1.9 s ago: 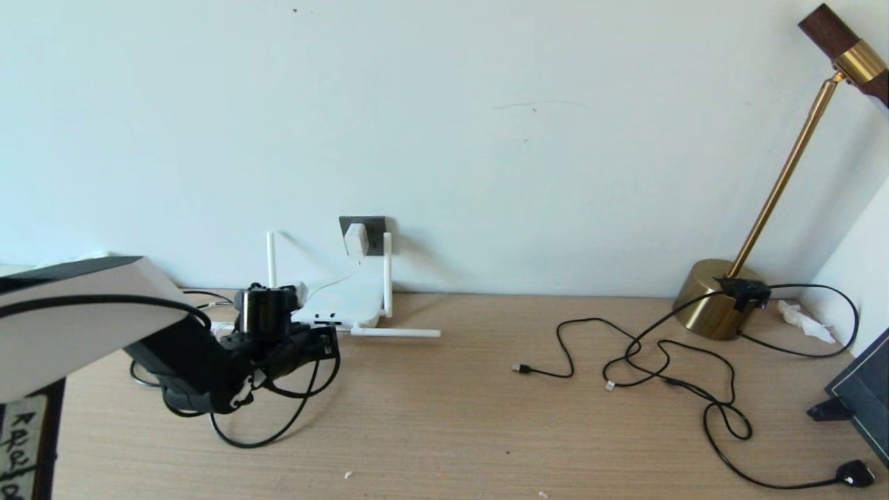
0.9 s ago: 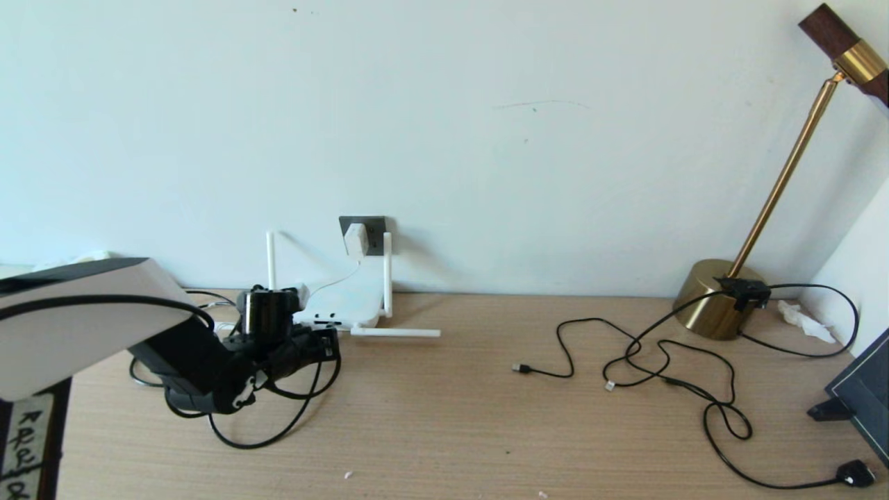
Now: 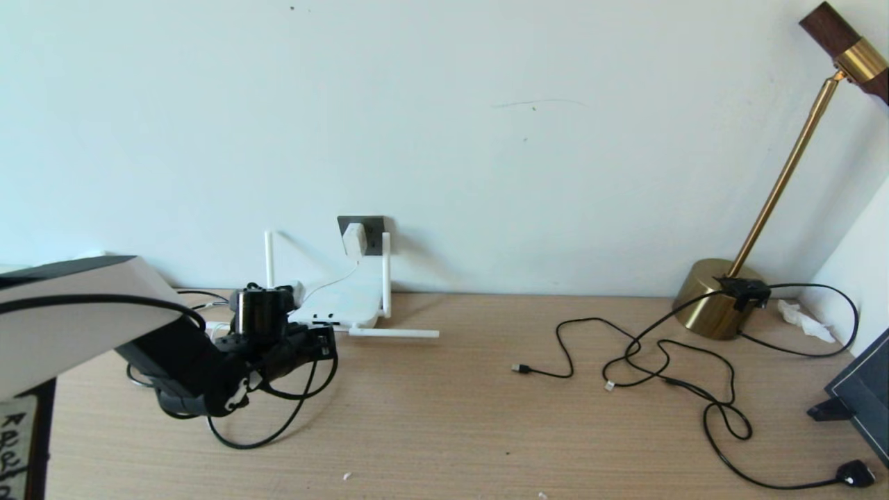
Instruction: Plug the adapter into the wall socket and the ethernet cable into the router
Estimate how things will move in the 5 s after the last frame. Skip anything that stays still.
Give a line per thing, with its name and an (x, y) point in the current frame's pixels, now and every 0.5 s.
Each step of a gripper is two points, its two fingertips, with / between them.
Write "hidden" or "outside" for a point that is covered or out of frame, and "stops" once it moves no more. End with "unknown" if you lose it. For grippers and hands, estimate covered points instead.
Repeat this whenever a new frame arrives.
robot's left gripper: (318, 332)/(321, 331) (316, 335)/(319, 335) (309, 335)/(313, 335) stops

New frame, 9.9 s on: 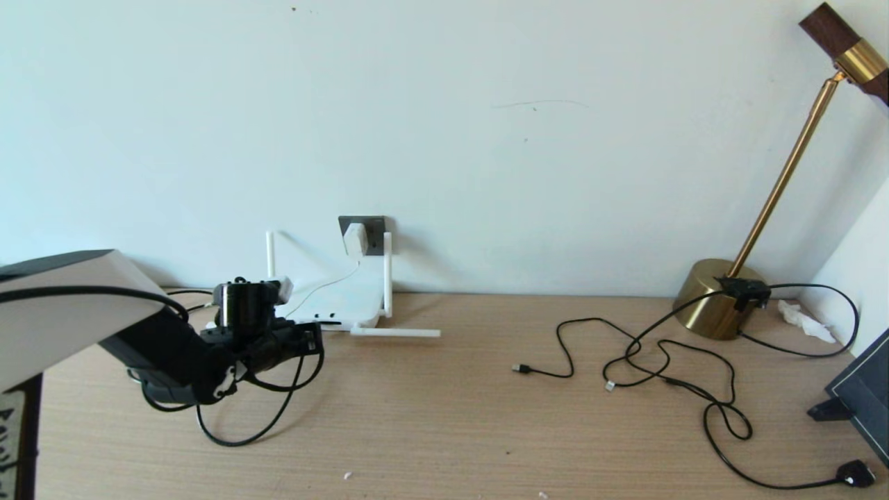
robot's left gripper: (304, 325)/(307, 325) (304, 324)/(308, 323) (304, 322)/(307, 322) (304, 322)/(307, 322) (305, 321)/(308, 320) (306, 322)/(309, 322) (306, 323)/(309, 323) (306, 324)/(309, 324) (293, 326)/(319, 326) (277, 329)/(322, 328) (269, 313)/(323, 314)

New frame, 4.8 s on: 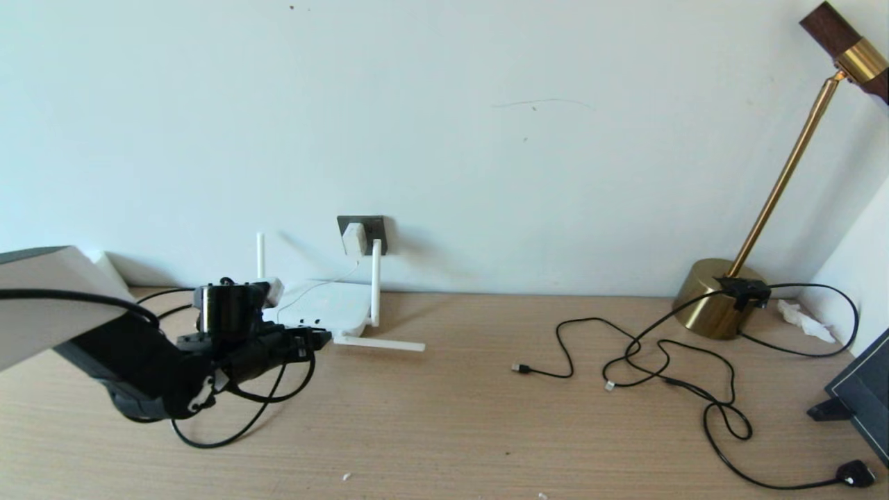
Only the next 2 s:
robot's left gripper: (273, 332)/(323, 331) (259, 287)/(299, 288) (175, 345)/(178, 345) outside outside

